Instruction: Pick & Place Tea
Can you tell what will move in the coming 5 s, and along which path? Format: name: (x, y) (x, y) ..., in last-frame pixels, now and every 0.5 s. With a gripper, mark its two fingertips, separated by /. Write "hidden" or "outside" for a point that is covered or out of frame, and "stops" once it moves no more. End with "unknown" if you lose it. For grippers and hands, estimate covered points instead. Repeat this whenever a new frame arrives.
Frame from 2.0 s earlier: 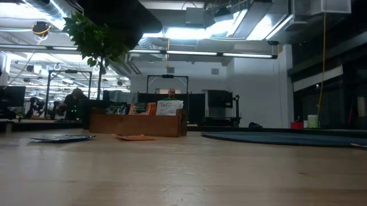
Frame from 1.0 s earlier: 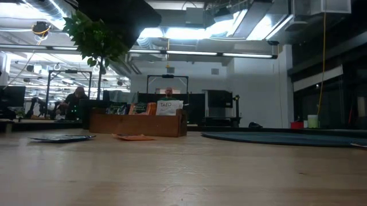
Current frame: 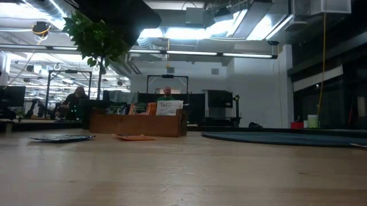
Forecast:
white and orange tea packet: hidden hidden hidden hidden hidden (338, 57) (277, 56) (241, 59) (229, 62) (226, 63) (224, 64)
robot's left gripper: (159, 23)/(158, 22) (158, 24)/(158, 23) (158, 24)/(158, 23) (158, 24)/(158, 23) (166, 9)/(165, 7) outside (190, 4)/outside (188, 35)/(196, 11) (193, 54)/(201, 34) (207, 50)/(213, 31) (206, 52)/(212, 33)
robot's right gripper: outside outside outside outside outside outside (297, 57)/(297, 57) (259, 58)/(259, 58) (242, 63)/(242, 63) (240, 63)/(240, 63) (239, 64)/(239, 64)

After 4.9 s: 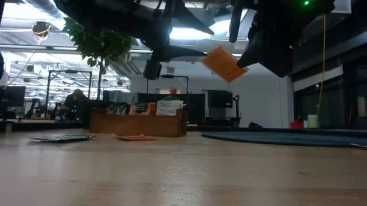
white and orange tea packet: (225, 64) (223, 64) (221, 64) (219, 64) (217, 64) (218, 57) (219, 51) (209, 49) (185, 55) (166, 63) (164, 76)
robot's left gripper: (206, 53)/(212, 34) (204, 56)/(211, 36) (203, 62)/(210, 44) (203, 63)/(209, 46) (203, 63)/(209, 48) (207, 55)/(207, 54) (209, 47)/(209, 47) (200, 41)/(200, 40) (172, 54)/(172, 54) (155, 59)/(155, 59) (151, 80)/(151, 80)
robot's right gripper: (239, 63)/(239, 63) (239, 64)/(239, 64) (239, 63)/(239, 63) (230, 64)/(230, 64) (230, 64)/(230, 64) (229, 64)/(229, 63) (244, 42)/(247, 37) (270, 55)/(270, 54) (263, 63)/(263, 63) (256, 73)/(256, 74) (246, 78)/(246, 79)

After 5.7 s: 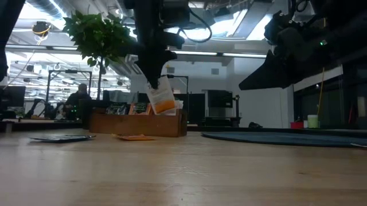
white and orange tea packet: (161, 95) (164, 106) (165, 114) (165, 117) stops
robot's left gripper: (155, 88)/(154, 88) (155, 102)/(155, 102) (157, 101)/(157, 102) (164, 100)/(160, 101) (163, 88)/(161, 90) (162, 46)/(162, 46) (163, 38)/(163, 38) (160, 58)/(160, 58) (159, 57)/(159, 56) (163, 51)/(163, 51) (163, 51)/(163, 51)
robot's right gripper: (238, 84)/(238, 84) (239, 85)/(239, 85) (239, 86)/(239, 86) (239, 86)/(240, 86) (240, 87)/(240, 87) (239, 84)/(239, 84) (253, 64)/(253, 64) (314, 77)/(314, 77) outside outside outside

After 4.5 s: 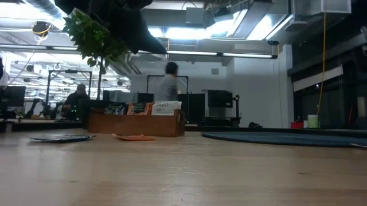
white and orange tea packet: (366, 146) (366, 144) (363, 142) (340, 144) (292, 143) (262, 141) (244, 140) (227, 140) (225, 141) (222, 142) (215, 137)
robot's left gripper: (163, 51)/(163, 51) (163, 51)/(163, 51) (163, 51)/(163, 51) (164, 50)/(164, 48) (167, 65)/(170, 56) (190, 90)/(196, 75) (191, 112)/(200, 97) (189, 115)/(198, 99) (184, 121)/(194, 107) (193, 130)/(205, 116) (192, 134)/(204, 122)
robot's right gripper: outside outside outside outside (317, 149)/(317, 149) (289, 145)/(289, 145) (268, 145)/(268, 145) (252, 144)/(251, 144) (245, 139)/(245, 139) (242, 136)/(242, 136) (242, 148)/(242, 148)

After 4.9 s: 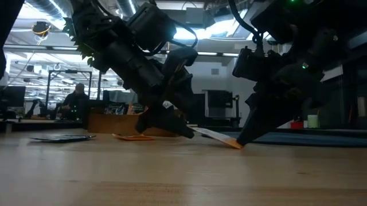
white and orange tea packet: (216, 137) (212, 137) (212, 133) (216, 127) (182, 84) (147, 77) (133, 74) (135, 73) (152, 84) (159, 95) (162, 97)
robot's left gripper: (193, 134)/(204, 121) (191, 135)/(203, 123) (198, 128)/(202, 122) (202, 117)/(202, 117) (174, 75)/(174, 75) (131, 65)/(131, 65) (128, 64)/(128, 63) (131, 66)/(131, 66) (146, 77)/(146, 77) (156, 88)/(156, 88) (159, 89)/(158, 89)
robot's right gripper: (242, 144)/(242, 144) (238, 147)/(238, 147) (236, 147)/(236, 147) (246, 99)/(245, 99) (245, 85)/(245, 86) (239, 80)/(239, 80) stops

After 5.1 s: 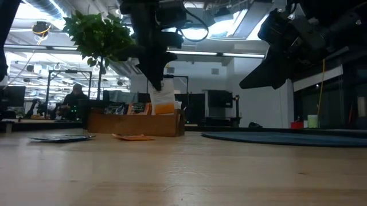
white and orange tea packet: (163, 97) (162, 103) (161, 111) (161, 115) (161, 115) (161, 115) (161, 115) (162, 116) stops
robot's left gripper: (159, 89)/(159, 89) (158, 96)/(158, 96) (159, 96)/(158, 96) (161, 95)/(158, 96) (162, 86)/(162, 86) (160, 89)/(160, 89) (156, 101)/(156, 101) (162, 100)/(162, 100) (161, 74)/(161, 74) (137, 49)/(137, 49) (113, 85)/(113, 85)
robot's right gripper: (239, 82)/(239, 83) (239, 82)/(239, 83) (239, 82)/(239, 83) (240, 83)/(239, 83) (240, 84)/(240, 85) (239, 91)/(239, 92) (238, 89)/(238, 90) (238, 90)/(238, 90) (238, 89)/(238, 90) (239, 90)/(239, 91) (229, 78)/(229, 79)

